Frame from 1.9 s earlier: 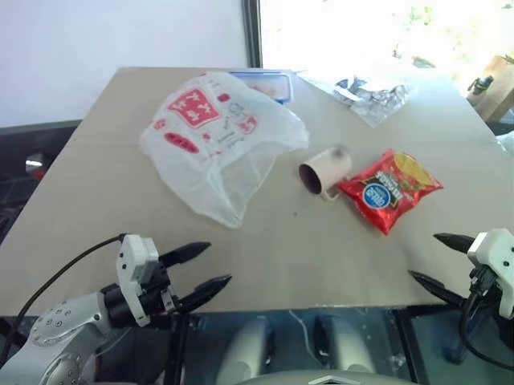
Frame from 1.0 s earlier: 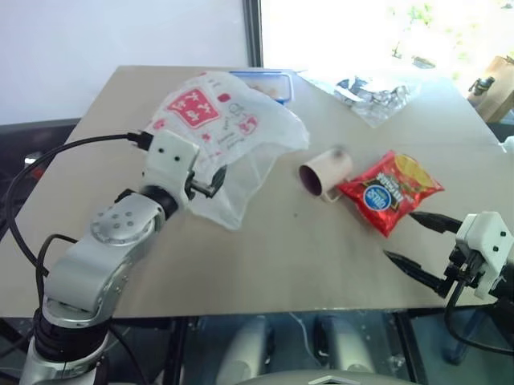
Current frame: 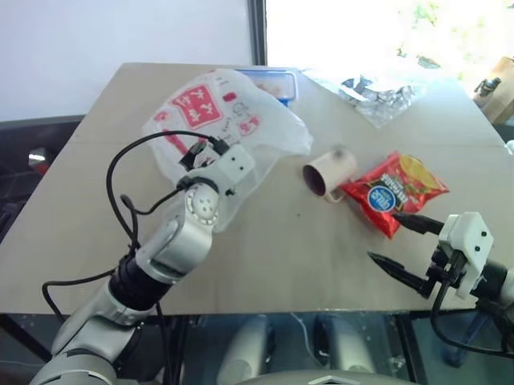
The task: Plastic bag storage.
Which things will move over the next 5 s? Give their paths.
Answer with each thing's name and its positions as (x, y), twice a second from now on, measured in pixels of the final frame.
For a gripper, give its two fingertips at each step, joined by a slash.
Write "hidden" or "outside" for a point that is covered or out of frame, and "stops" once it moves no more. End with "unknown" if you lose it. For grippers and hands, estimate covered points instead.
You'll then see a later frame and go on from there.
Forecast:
white plastic bag with red print: (223, 144) (223, 144) (226, 149) (229, 150) (232, 151) (230, 153) (229, 154) (221, 149) (213, 144) (210, 143) (208, 141)
pink mug: (330, 172) (330, 172) (330, 172) (330, 172) (330, 172) (330, 172) (330, 172) (330, 169) (329, 167) (328, 162) (328, 161)
red chip packet: (394, 192) (394, 192) (394, 192) (394, 192) (394, 192) (394, 192) (394, 192) (397, 192) (400, 192) (408, 194) (410, 196)
left gripper: (216, 151)/(240, 168) (213, 131)/(242, 145) (214, 153)/(234, 171) (220, 153)/(240, 167) (226, 149)/(244, 160) (226, 155)/(237, 162) (225, 160)/(229, 164) (206, 138)/(210, 140) (193, 121)/(197, 122) (190, 118)/(194, 119) (190, 114)/(194, 116)
right gripper: (391, 214)/(367, 252) (388, 211)/(363, 248) (387, 211)/(362, 249) (386, 199)/(360, 245) (394, 190)/(366, 238) (412, 190)/(385, 237) (430, 189)/(404, 237) (394, 190)/(366, 228) (350, 190)/(321, 217) (345, 177)/(319, 201) (338, 175)/(326, 186)

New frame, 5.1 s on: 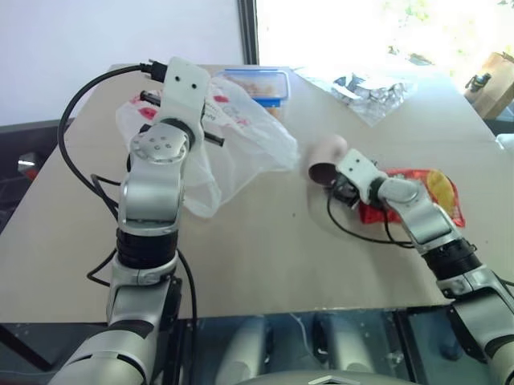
white plastic bag with red print: (208, 141) (204, 141) (208, 143) (220, 148) (228, 155) (230, 154) (240, 154) (240, 154) (240, 154) (234, 150) (239, 149)
pink mug: (328, 161) (310, 159) (275, 167) (251, 164) (225, 152) (224, 158) (230, 158) (230, 158) (230, 158) (230, 156) (230, 152)
red chip packet: (410, 197) (407, 196) (405, 195) (402, 195) (402, 195) (406, 196) (408, 197) (406, 196) (406, 196) (357, 184) (304, 183)
left gripper: (190, 113)/(194, 115) (189, 113)/(193, 115) (204, 112)/(207, 114) (237, 124)/(239, 128) (232, 143)/(234, 146) (227, 140)/(229, 144) (231, 139)/(233, 142) (232, 139)/(234, 142) (229, 137)/(230, 140) (240, 131)/(242, 134) (247, 109)/(247, 113)
right gripper: (337, 176)/(328, 183) (320, 177)/(313, 183) (285, 189)/(281, 195) (257, 182)/(253, 188) (218, 163)/(214, 169) (287, 147)/(270, 182) (433, 173)/(408, 211) (449, 196)/(428, 228) (412, 200)/(410, 211) (371, 187)/(376, 196) (324, 184)/(328, 192)

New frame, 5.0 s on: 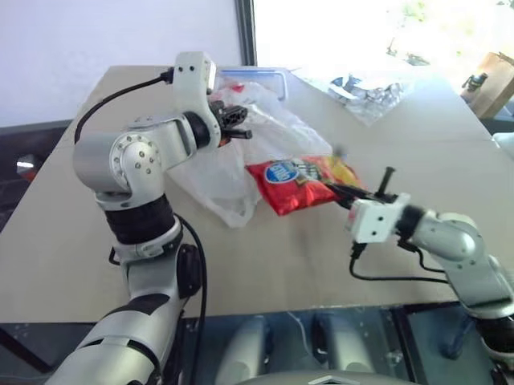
white plastic bag with red print: (239, 149) (239, 145) (234, 141) (234, 144) (234, 148) (231, 148) (234, 147) (234, 147) (239, 147) (233, 147) (225, 151)
pink mug: (230, 152) (225, 152) (218, 154) (214, 158) (211, 159) (209, 156) hidden hidden hidden hidden hidden
red chip packet: (304, 183) (243, 178) (266, 152) (275, 148) (245, 136) (253, 157) (258, 186) (258, 185) (257, 168) (252, 168) (247, 173)
left gripper: (247, 109)/(247, 113) (245, 113)/(246, 117) (259, 124)/(260, 128) (235, 125)/(236, 128) (255, 125)/(255, 128) (244, 133)/(245, 136) (235, 128)/(236, 132) (236, 128)/(237, 131) (237, 126)/(238, 129) (251, 114)/(252, 118) (208, 140)/(213, 145)
right gripper: (324, 184)/(328, 192) (263, 176)/(268, 184) (278, 151)/(281, 158) (292, 152)/(294, 158) (234, 140)/(234, 148) (273, 132)/(259, 161) (308, 138)/(286, 177) (283, 202)/(275, 244) (281, 165)/(271, 202) (338, 140)/(318, 160) (323, 150)/(320, 154)

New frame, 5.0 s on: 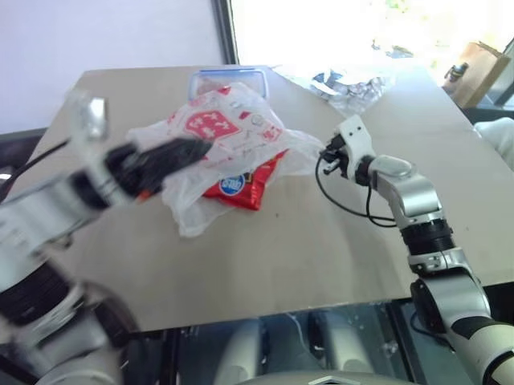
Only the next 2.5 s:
white plastic bag with red print: (225, 151) (227, 148) (227, 148) (229, 89) (263, 50) (292, 142)
red chip packet: (247, 173) (252, 172) (253, 172) (261, 130) (289, 86) (305, 158)
left gripper: (208, 140)/(213, 145) (194, 202)/(206, 213) (222, 195)/(227, 200) (101, 38)/(104, 39) (113, 0)/(117, 0) (185, 108)/(188, 111)
right gripper: (323, 150)/(320, 154) (315, 152)/(312, 155) (313, 152)/(311, 156) (347, 30)/(344, 31) (405, 0)/(402, 0) (402, 141)/(400, 143)

